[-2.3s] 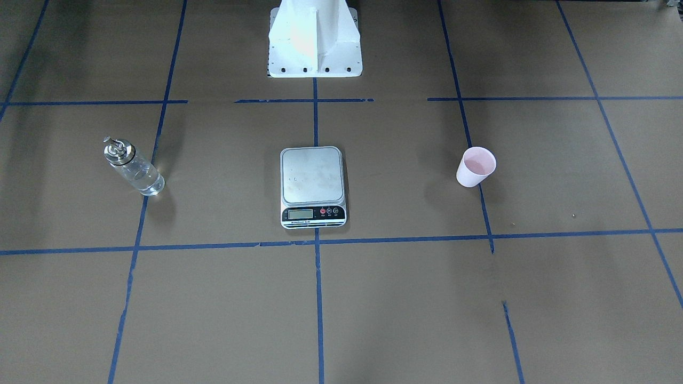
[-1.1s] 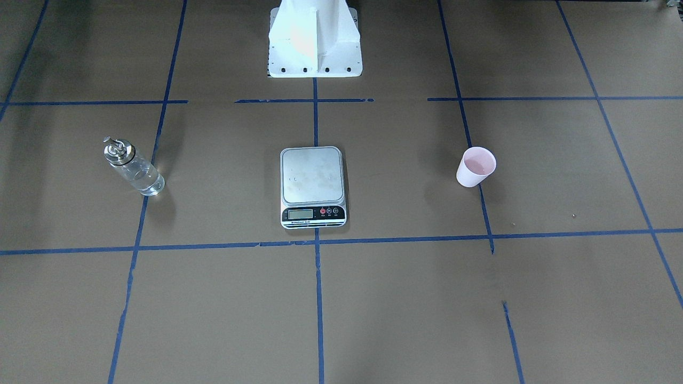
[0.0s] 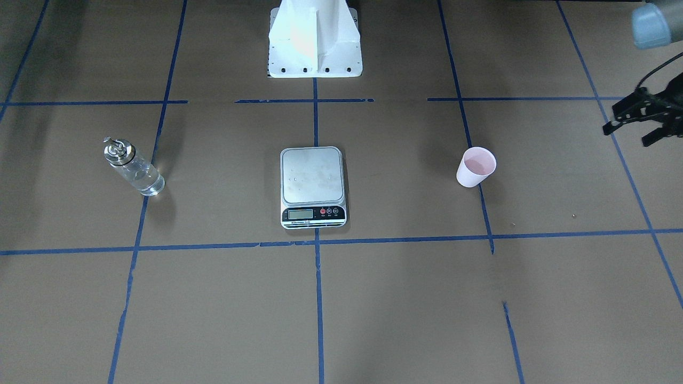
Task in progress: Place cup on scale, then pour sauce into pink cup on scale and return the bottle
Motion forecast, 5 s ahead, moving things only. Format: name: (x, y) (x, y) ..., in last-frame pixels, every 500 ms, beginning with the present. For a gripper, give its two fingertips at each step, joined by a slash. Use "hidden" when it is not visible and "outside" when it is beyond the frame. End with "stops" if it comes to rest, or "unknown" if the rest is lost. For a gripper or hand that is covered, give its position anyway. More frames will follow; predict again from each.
pink cup: (476, 167) (476, 167) (476, 167) (476, 167) (476, 167) (476, 167) (468, 167) (454, 167) (372, 151) (334, 153) (319, 164)
robot's left gripper: (642, 142)/(605, 131) (543, 154)/(508, 148) (517, 162)/(483, 158) (515, 166)/(481, 163) (509, 165)/(475, 162) (501, 166)/(474, 163) (486, 169)/(484, 169) (467, 167)/(466, 167) (379, 148)/(378, 148) (333, 153)/(332, 153) (325, 166)/(324, 166)

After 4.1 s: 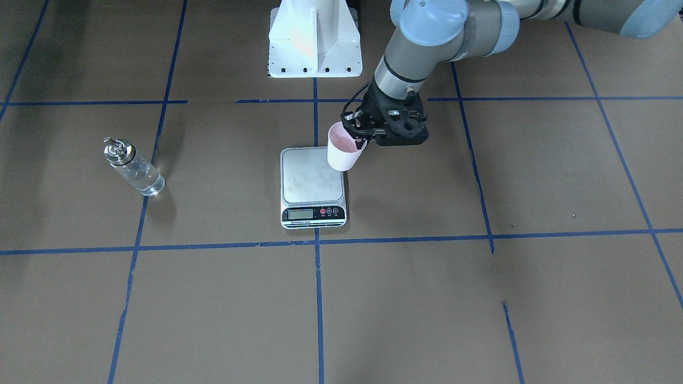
pink cup: (345, 146) (330, 156) (315, 167) stops
robot's left gripper: (360, 146)/(358, 146) (330, 159)/(328, 159) (325, 166)/(324, 166) (327, 166)/(322, 166) (344, 153)/(309, 153) (354, 147)/(313, 145) (357, 148)/(316, 146) (359, 149)/(318, 147) (361, 150)/(320, 149) (368, 155)/(327, 155) (376, 162)/(335, 162)
robot's right gripper: outside outside outside outside outside (36, 142)/(1, 158) (97, 119)/(65, 133) (127, 124)/(92, 135) (152, 132)/(116, 141) (159, 145)/(121, 150) (148, 153)/(109, 155)

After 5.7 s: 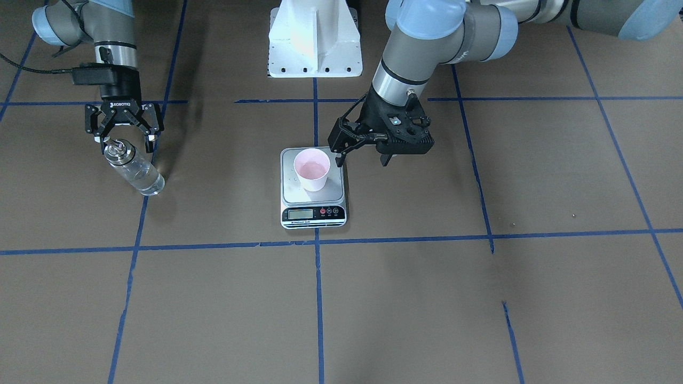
clear glass bottle with metal spout: (136, 169) (136, 169) (136, 169) (136, 169) (136, 169) (136, 169) (136, 169) (137, 169) (145, 171) (160, 167) (186, 155)
robot's left gripper: (380, 164)/(339, 164) (382, 163)/(341, 164) (383, 163)/(342, 164) (385, 164)/(344, 165) (386, 165)/(344, 165) (386, 165)/(345, 165) (387, 165)/(346, 166) (388, 165)/(347, 166) (390, 165)/(349, 166) (399, 167)/(358, 167) (410, 170)/(369, 170)
robot's right gripper: (149, 153)/(108, 155) (153, 157)/(113, 158) (157, 159)/(117, 160) (159, 164)/(119, 165) (159, 165)/(119, 166) (160, 167)/(119, 168) (161, 177)/(121, 177) (158, 181)/(120, 180) (157, 185)/(128, 185) (177, 184)/(145, 184) (202, 173)/(170, 173)

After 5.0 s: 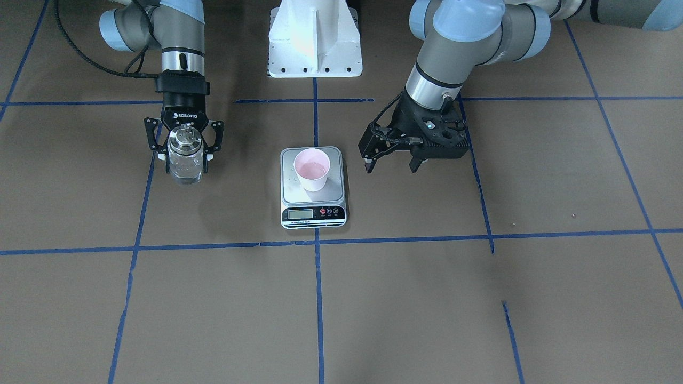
clear glass bottle with metal spout: (186, 155) (216, 151) (229, 150) (229, 152) (232, 158) (234, 164) (237, 171) (239, 169) (240, 168) (239, 167) (235, 162)
robot's left gripper: (410, 170)/(369, 170) (451, 171)/(408, 167) (527, 178)/(481, 171) (544, 174)/(498, 166) stops
robot's right gripper: (202, 173)/(170, 173) (236, 169)/(204, 169) (240, 168)/(211, 166) (234, 170)/(211, 166) (234, 180)/(215, 175) (233, 186)/(219, 180) (231, 187)/(224, 180) (232, 185)/(231, 178) (230, 184)/(233, 177) stops

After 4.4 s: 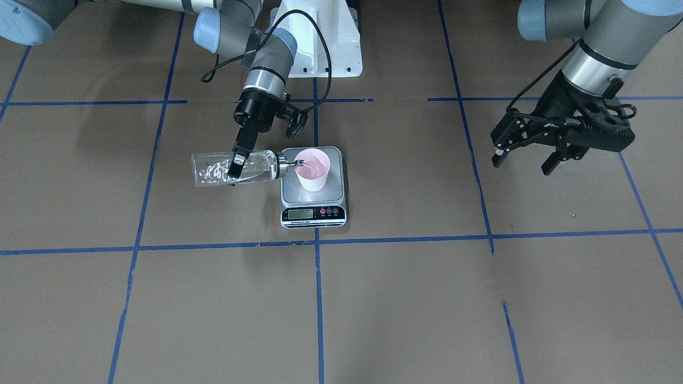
clear glass bottle with metal spout: (239, 167) (236, 162) (232, 159) (226, 161) (219, 162) (203, 166) (174, 173) (144, 180) stops
robot's right gripper: (229, 184)/(233, 177) (229, 181)/(232, 173) (225, 177)/(222, 167) (229, 180)/(211, 172) (231, 183)/(202, 178) (221, 182)/(190, 181) (177, 192)/(146, 190) (157, 200)/(127, 196) stops

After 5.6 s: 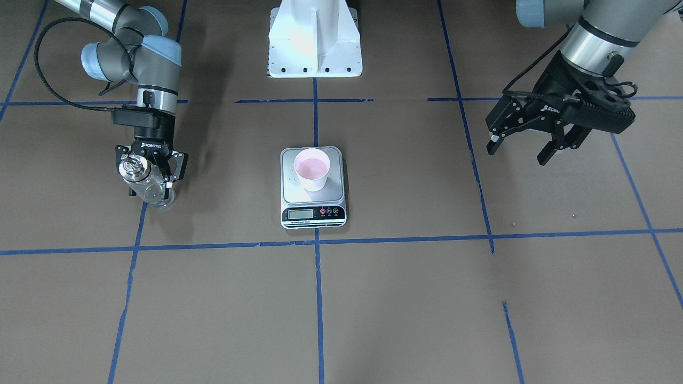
robot's left gripper: (538, 162)/(491, 152) (538, 162)/(491, 153) (538, 163)/(492, 153) (538, 163)/(492, 153) (539, 163)/(492, 153) (540, 163)/(493, 153) (542, 163)/(496, 154) (554, 166)/(509, 157) (630, 193)/(581, 182) outside outside
robot's right gripper: (163, 199)/(134, 197) (163, 199)/(135, 196) (168, 195)/(127, 191) (167, 181)/(127, 179) (164, 159)/(124, 158) (141, 148)/(101, 147) (107, 156)/(65, 156) (36, 182)/outside outside outside outside

